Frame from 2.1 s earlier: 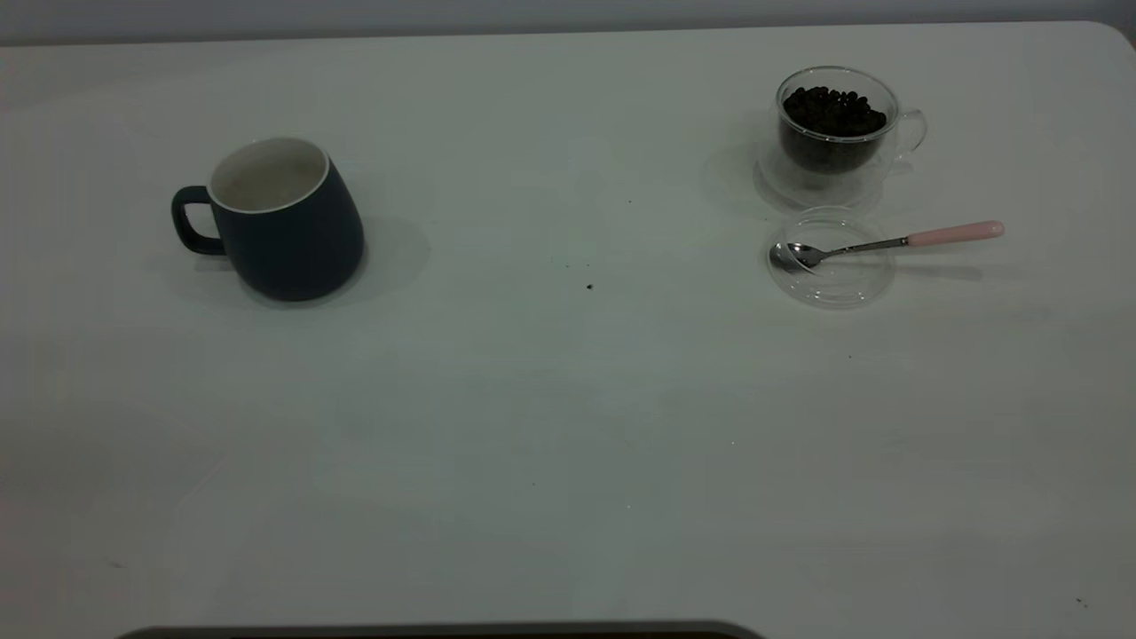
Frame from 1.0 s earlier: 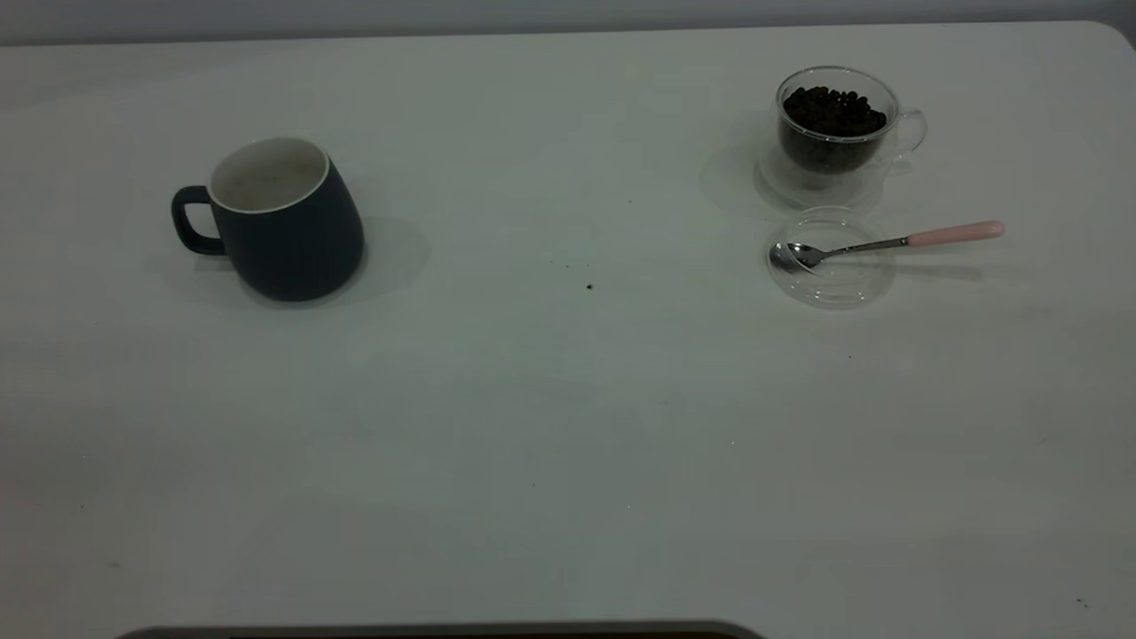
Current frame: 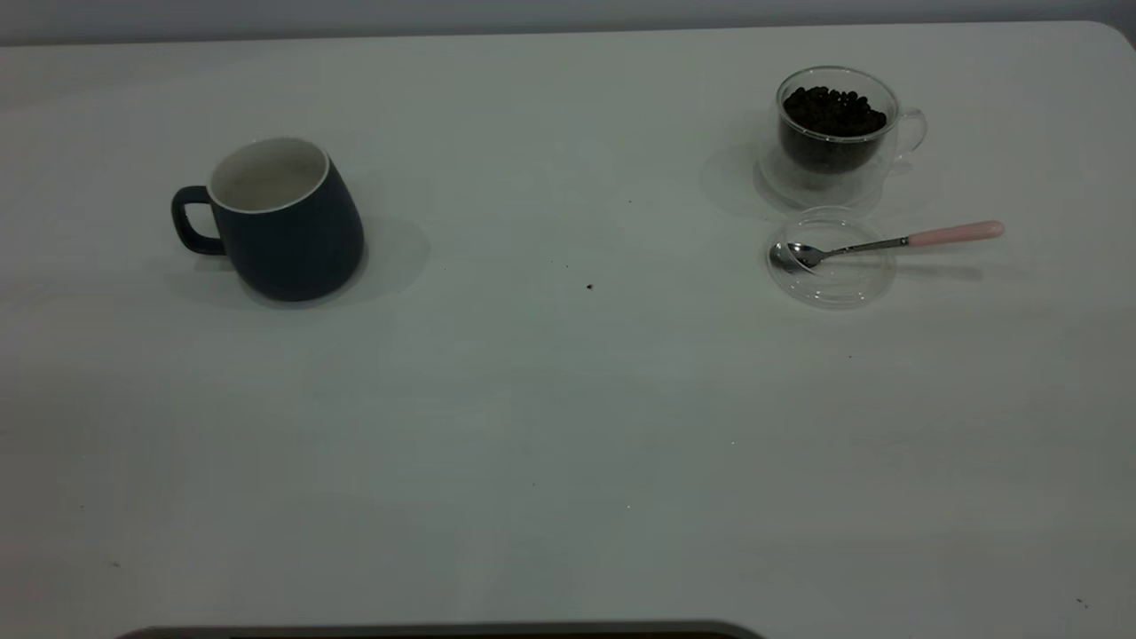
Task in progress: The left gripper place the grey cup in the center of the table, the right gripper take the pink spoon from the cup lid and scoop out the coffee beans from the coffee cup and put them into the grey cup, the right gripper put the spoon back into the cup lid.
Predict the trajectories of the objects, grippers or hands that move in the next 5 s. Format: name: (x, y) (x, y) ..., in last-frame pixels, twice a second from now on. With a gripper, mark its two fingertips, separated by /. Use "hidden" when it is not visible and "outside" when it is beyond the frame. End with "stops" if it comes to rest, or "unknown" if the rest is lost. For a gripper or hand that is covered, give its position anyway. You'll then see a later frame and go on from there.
dark grey mug: (277, 218) (277, 218) (277, 218) (277, 218) (277, 218) (277, 218) (298, 217) (351, 212) (447, 204) (509, 202) (509, 202)
robot's left gripper: outside outside outside outside/(49, 140) (61, 143)/(108, 174) (180, 135)/(175, 184) (195, 188)/(185, 237) (278, 189)/(268, 241) (394, 172)/(394, 226) (445, 167)/(450, 222) (409, 18)/(421, 71)

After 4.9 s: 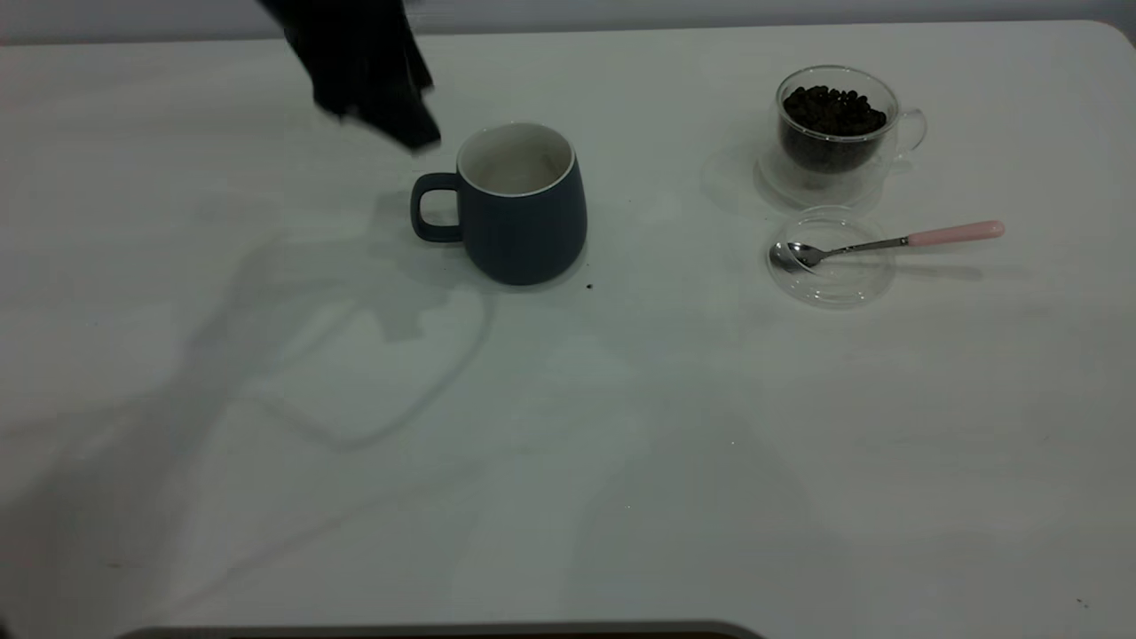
robot's left gripper: (421, 85)/(428, 139) outside outside outside outside outside outside stops

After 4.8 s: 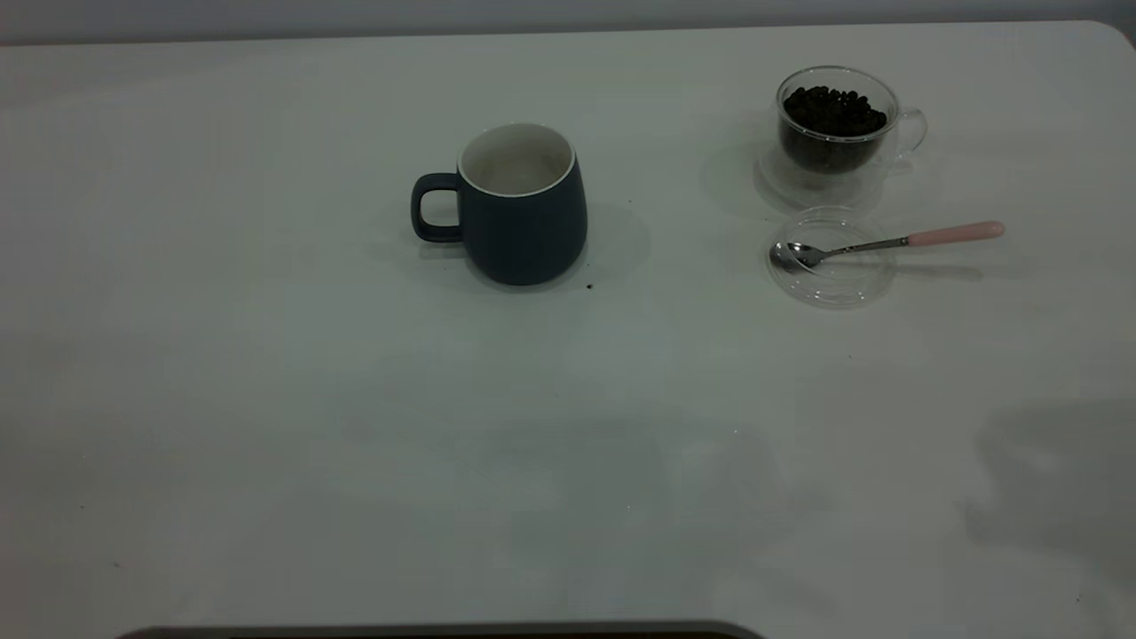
pink-handled spoon: (886, 245) (886, 245) (886, 245) (886, 245) (886, 245) (886, 245) (897, 216) (912, 176) (927, 133) (939, 80) (925, 85)
robot's right gripper: outside (1057, 66)/(1132, 72) (1002, 172)/(1051, 200) (1002, 192)/(1040, 226) (953, 206)/(978, 247) (933, 214)/(955, 258) (932, 228)/(943, 248) (937, 219)/(941, 228) (1001, 88)/(1006, 96) outside (978, 65)/(984, 72)

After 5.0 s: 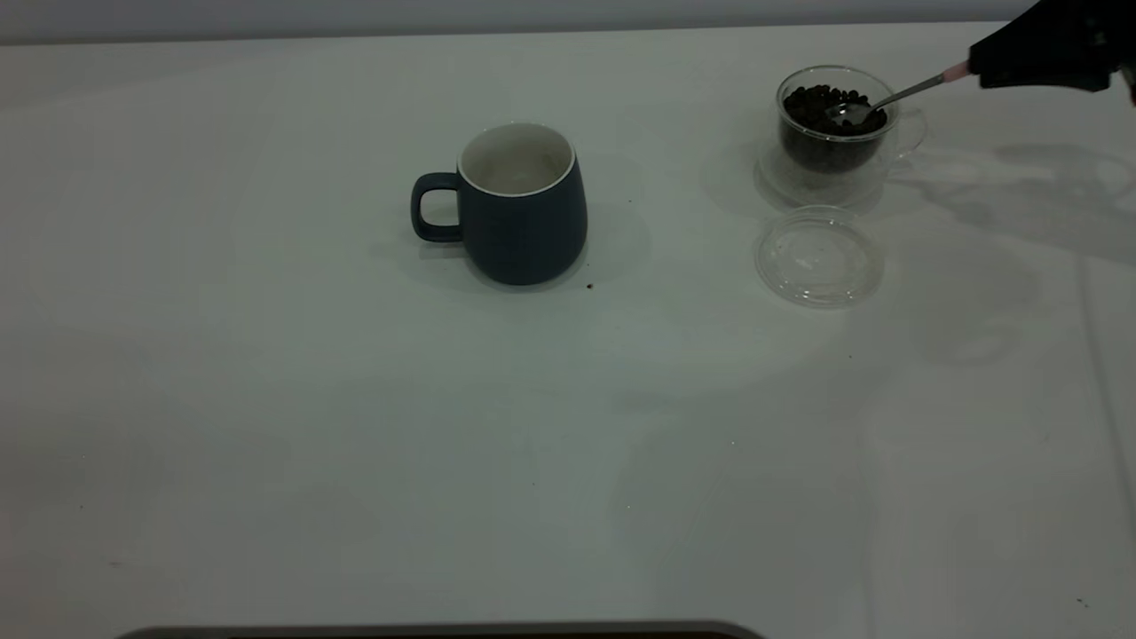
pink-handled spoon: (925, 85) (906, 113) (925, 105) (932, 101) (928, 86) (936, 79) (936, 78) (928, 74) (899, 54) (839, 40) (702, 49)
robot's right gripper: (978, 65)/(984, 72) (950, 96)/(954, 105) (971, 91)/(975, 101) (983, 87)/(986, 97) (995, 63)/(999, 73) (1003, 57)/(1007, 68) (1007, 67)/(1009, 78) (1008, 62)/(1010, 74) (1003, 48)/(1004, 60) (920, 25)/(922, 38) (785, 22)/(788, 35)

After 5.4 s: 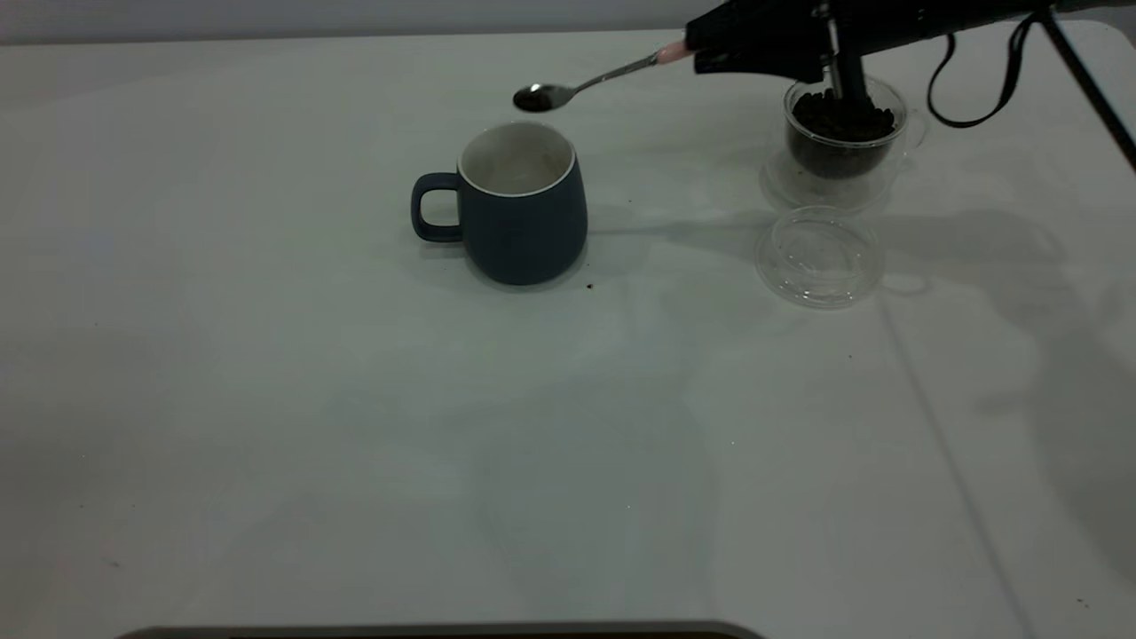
pink-handled spoon: (618, 73) (605, 90) (611, 48) (688, 56) (816, 154) (879, 208) (884, 211) (886, 212) (879, 224) (874, 236) (877, 242)
robot's right gripper: (697, 45)/(701, 57) (673, 79)/(679, 87) (678, 15)/(686, 19) outside (963, 105)/(967, 111) (964, 150)/(968, 158) (958, 174)/(961, 183) (951, 191)/(954, 201) (942, 209)/(946, 219) (941, 212)/(946, 225) (942, 218)/(957, 249)

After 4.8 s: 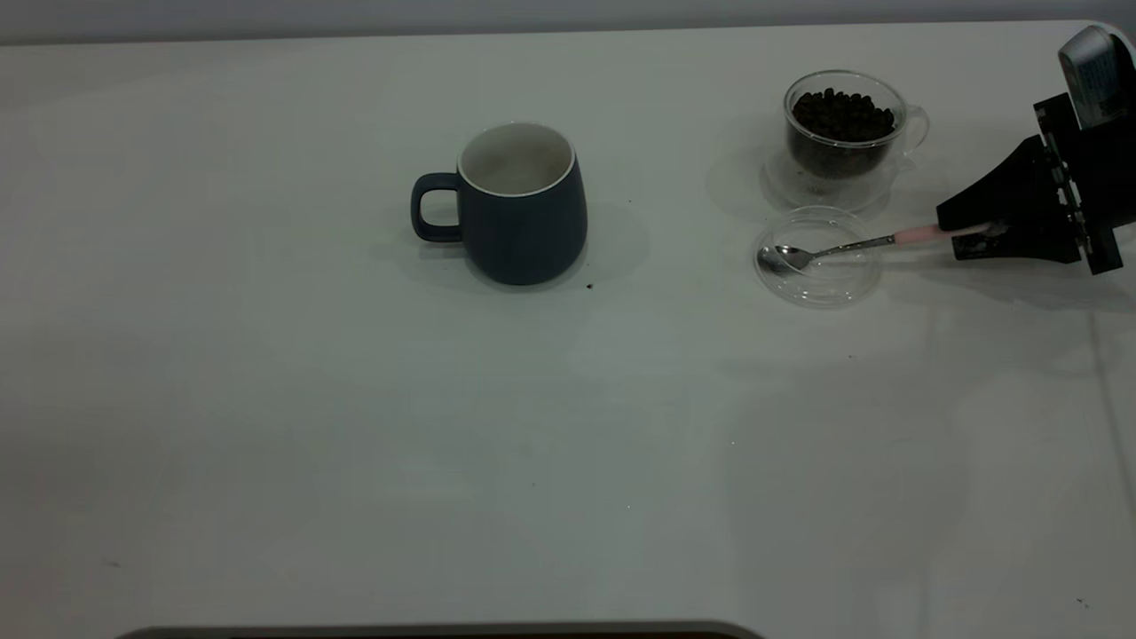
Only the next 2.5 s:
pink-handled spoon: (873, 243) (885, 238) (903, 247) stops
clear cup lid: (818, 256) (829, 264) (880, 284) stops
robot's right gripper: (943, 220)/(956, 247) (945, 210)/(968, 245) (948, 164)/(971, 202) (1012, 58)/(1042, 88) outside outside

